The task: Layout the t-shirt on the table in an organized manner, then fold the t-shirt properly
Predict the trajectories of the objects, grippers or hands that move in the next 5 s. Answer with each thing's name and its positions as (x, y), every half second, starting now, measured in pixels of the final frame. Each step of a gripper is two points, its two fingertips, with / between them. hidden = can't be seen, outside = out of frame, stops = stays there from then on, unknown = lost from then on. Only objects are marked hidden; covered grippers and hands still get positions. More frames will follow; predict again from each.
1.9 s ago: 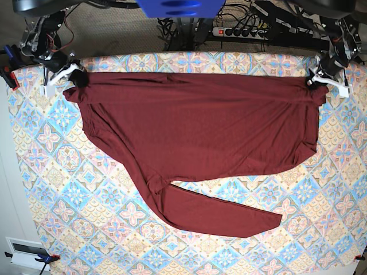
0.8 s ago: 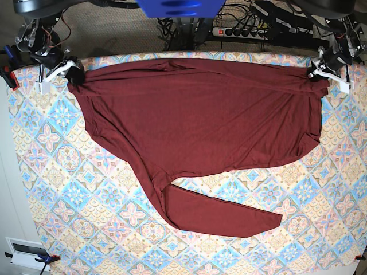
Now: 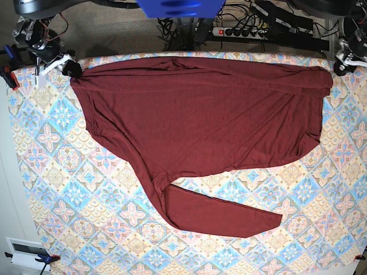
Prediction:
robot's left gripper: (347, 68)/(340, 76) (342, 126)/(331, 131) (316, 142)/(302, 142) (309, 137)/(295, 138) (305, 145)/(293, 147) (318, 144)/(307, 147) (314, 149)/(309, 151) (335, 148)/(335, 148) (321, 146)/(315, 153) (315, 142)/(309, 149) (311, 145)/(307, 149)
robot's right gripper: (81, 72)/(75, 70) (79, 79)/(73, 78) (75, 79)/(69, 78) (73, 79)/(67, 77) (72, 82)/(66, 82) (72, 84)/(66, 83) (71, 88)/(65, 88) stops

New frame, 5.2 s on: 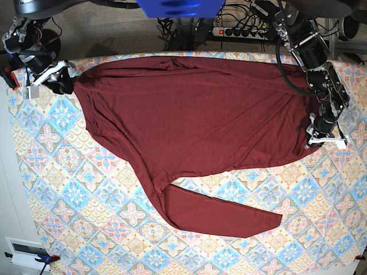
robot's left gripper: (312, 149)/(312, 149) (327, 148)/(327, 148) (334, 145)/(325, 157) (338, 135)/(325, 146) (324, 137)/(312, 143) (314, 145)/(311, 146) (309, 146)/(308, 146) (310, 142)/(309, 142) (309, 138)/(308, 138) stops
robot's right gripper: (72, 88)/(66, 88) (72, 88)/(66, 88) (72, 88)/(66, 88) (72, 88)/(66, 89) (73, 88)/(66, 89) (73, 88)/(66, 88) (78, 97)/(71, 99) (99, 142)/(92, 146) (120, 143)/(112, 151) (130, 147)/(122, 153) (136, 148)/(130, 152)

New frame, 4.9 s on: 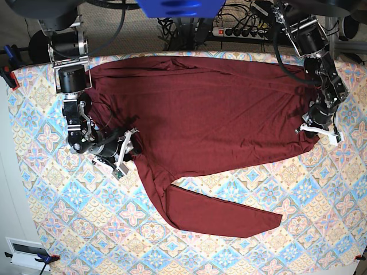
dark red long-sleeved shirt: (200, 127) (198, 126) (195, 123) (192, 118) (186, 112) stops
robot's left gripper: (309, 138)/(308, 138) (309, 138)/(308, 138) (315, 137)/(315, 138) (328, 131)/(328, 131) (328, 109)/(328, 110) (316, 97)/(314, 98) (336, 98)/(332, 105) (331, 95)/(328, 102) stops
robot's right gripper: (138, 146)/(129, 152) (119, 161)/(119, 161) (116, 150)/(115, 151) (100, 144)/(99, 145) (98, 115)/(98, 116) (94, 106)/(92, 107) (91, 118)/(85, 122) (136, 156)/(130, 162) (148, 164)/(139, 170) (171, 150)/(162, 157) (171, 158)/(162, 165)

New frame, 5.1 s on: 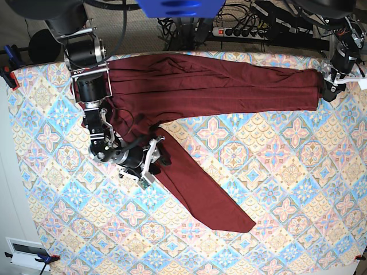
dark red long-sleeved shirt: (186, 112) (186, 112) (186, 112) (186, 111) (186, 106) (186, 103) (186, 101) stops
robot's left gripper: (331, 95)/(328, 102) (331, 95)/(328, 102) (328, 93)/(325, 101) (327, 93)/(324, 100) (327, 93)/(324, 100) (327, 93)/(324, 100) (317, 104)/(313, 110) (299, 150)/(292, 155) (238, 159)/(229, 162) (206, 158)/(195, 159) (198, 157)/(197, 157)
robot's right gripper: (167, 159)/(159, 166) (158, 158)/(149, 166) (156, 155)/(150, 161) (155, 152)/(154, 152) (160, 140)/(160, 141) (170, 101)/(169, 101) (183, 85)/(183, 86) (164, 89)/(160, 97) (159, 95)/(155, 102) (159, 96)/(155, 103) (158, 99)/(154, 106)

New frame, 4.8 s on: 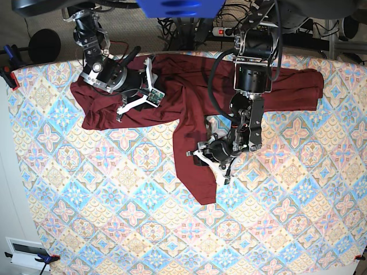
dark red long-sleeved shirt: (186, 101) (188, 97) (189, 95) (190, 93) (190, 93) (190, 93) (190, 93) (190, 93) (190, 93) stops
robot's left gripper: (200, 156)/(192, 157) (212, 165)/(212, 165) (255, 150)/(254, 150) (259, 104)/(258, 104) (258, 87)/(249, 88) (273, 128)/(261, 131) (279, 128)/(268, 133) (273, 128)/(263, 134) (258, 129)/(258, 129) (302, 127)/(301, 127) (323, 109)/(322, 110)
robot's right gripper: (160, 97)/(155, 104) (152, 103)/(147, 110) stops

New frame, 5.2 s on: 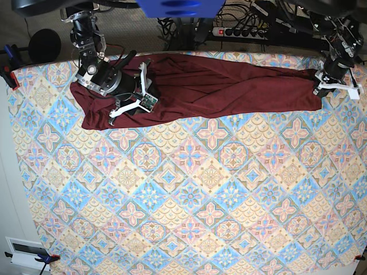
robot's left gripper: (319, 98)/(318, 98) (328, 84)/(320, 89) (340, 89)/(333, 95) (323, 93)/(315, 98) (310, 94)/(303, 99) (320, 95)/(312, 99) (319, 96)/(306, 102) (327, 89)/(313, 96) (322, 92)/(308, 97) (318, 87)/(304, 93) (305, 93)/(302, 94)

